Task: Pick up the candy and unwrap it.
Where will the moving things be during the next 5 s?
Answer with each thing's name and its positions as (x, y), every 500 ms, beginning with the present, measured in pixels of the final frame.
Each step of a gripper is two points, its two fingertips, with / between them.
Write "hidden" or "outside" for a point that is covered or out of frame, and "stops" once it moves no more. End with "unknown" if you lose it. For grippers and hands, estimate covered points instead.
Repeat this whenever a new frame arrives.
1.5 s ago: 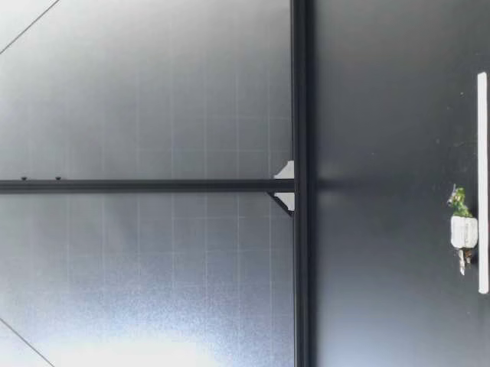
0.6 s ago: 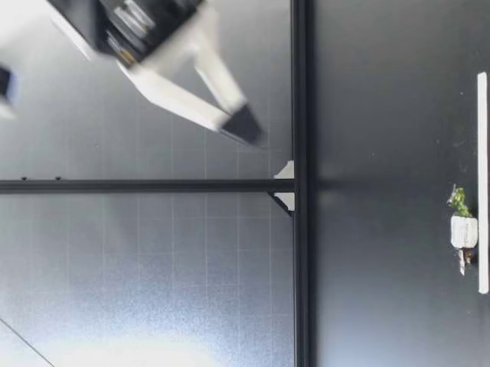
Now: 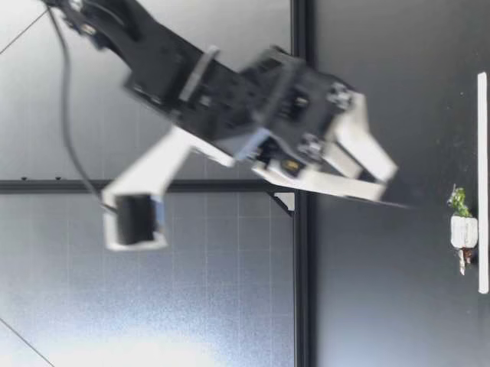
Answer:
candy in green and white wrapper: (463, 230) (463, 231) (463, 231) (402, 240) (259, 232) (220, 239) (220, 239) (197, 227) (185, 232) (180, 227) (179, 227)
robot's left gripper: outside outside outside outside (204, 326)/(213, 353) (192, 272)/(212, 289) (203, 276)/(205, 277) (188, 280)/(188, 280) (178, 260)/(178, 260) (157, 283)/(157, 283) (159, 269)/(159, 269)
robot's right gripper: (392, 193)/(353, 187) (445, 194)/(401, 186) (441, 186)/(431, 185) (373, 201)/(373, 201) (243, 180)/(243, 180) (205, 187)/(205, 187) (205, 188)/(205, 188) (184, 166)/(184, 166) (156, 197)/(156, 197) (162, 157)/(162, 157) (162, 180)/(162, 180)

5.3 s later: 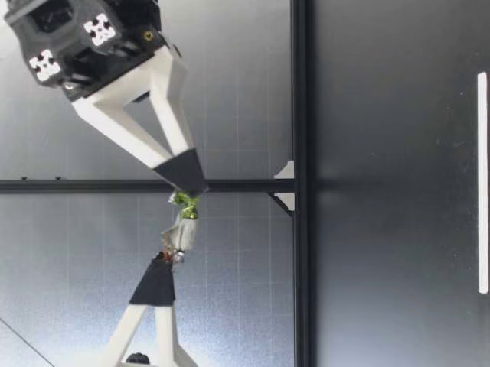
candy in green and white wrapper: (181, 227) (181, 229) (189, 227) (184, 225) (186, 226) (191, 227) (193, 227) (190, 213) (188, 197) (187, 174) (195, 159)
robot's left gripper: (154, 270)/(154, 270) (156, 280)/(156, 280) (162, 278)/(162, 278) (154, 274)/(154, 274) (152, 272)/(152, 272) (169, 269)/(169, 269) (170, 275)/(169, 278) (181, 237)/(165, 243) (225, 206)/(218, 199) (245, 220)/(244, 216) (222, 226)/(225, 228)
robot's right gripper: (174, 174)/(175, 173) (170, 171)/(190, 162) (75, 204)/(119, 190) (110, 229)/(155, 207) (134, 226)/(167, 208) (151, 218)/(156, 215) (157, 215)/(161, 212) (143, 200)/(148, 198) (140, 200)/(145, 199) (145, 170)/(149, 169) (157, 158)/(161, 157)

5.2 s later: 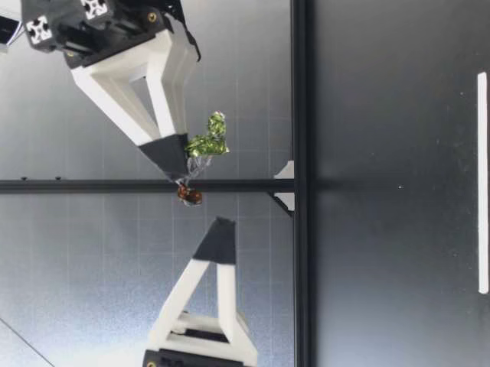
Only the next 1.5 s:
candy in green and white wrapper: (201, 156) (198, 157) (198, 146) (203, 148)
robot's left gripper: (214, 227)/(216, 229) (154, 239)/(153, 239) (141, 258)/(140, 259) (131, 238)/(130, 239)
robot's right gripper: (158, 157)/(162, 156) (154, 156)/(158, 156) (154, 144)/(169, 148) (154, 133)/(165, 141)

